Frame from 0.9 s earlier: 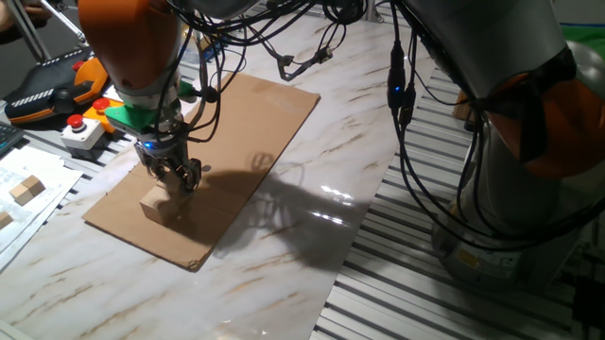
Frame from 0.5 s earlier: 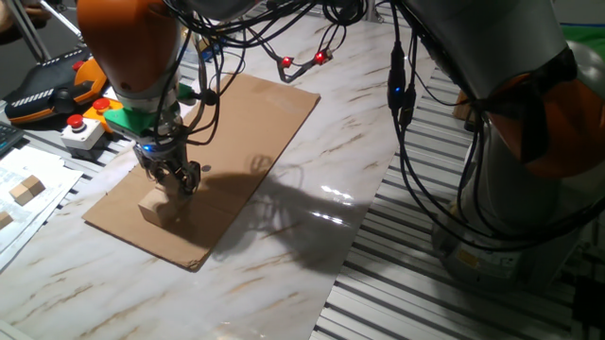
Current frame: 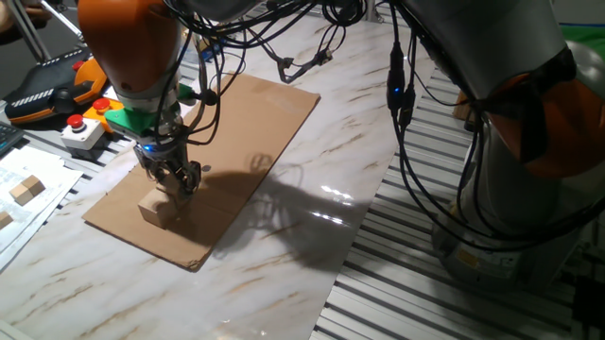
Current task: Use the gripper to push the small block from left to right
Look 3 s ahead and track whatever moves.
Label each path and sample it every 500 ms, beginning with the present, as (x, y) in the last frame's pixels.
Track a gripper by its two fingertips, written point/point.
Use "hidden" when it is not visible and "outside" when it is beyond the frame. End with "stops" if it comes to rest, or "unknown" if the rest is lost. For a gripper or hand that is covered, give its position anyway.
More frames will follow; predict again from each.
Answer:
black robot gripper: (164, 186)/(185, 195) (164, 186)/(186, 195) (160, 180)/(192, 191) (160, 163)/(196, 175) (173, 149)/(201, 158) (194, 140)/(207, 143) (206, 135)/(213, 135)

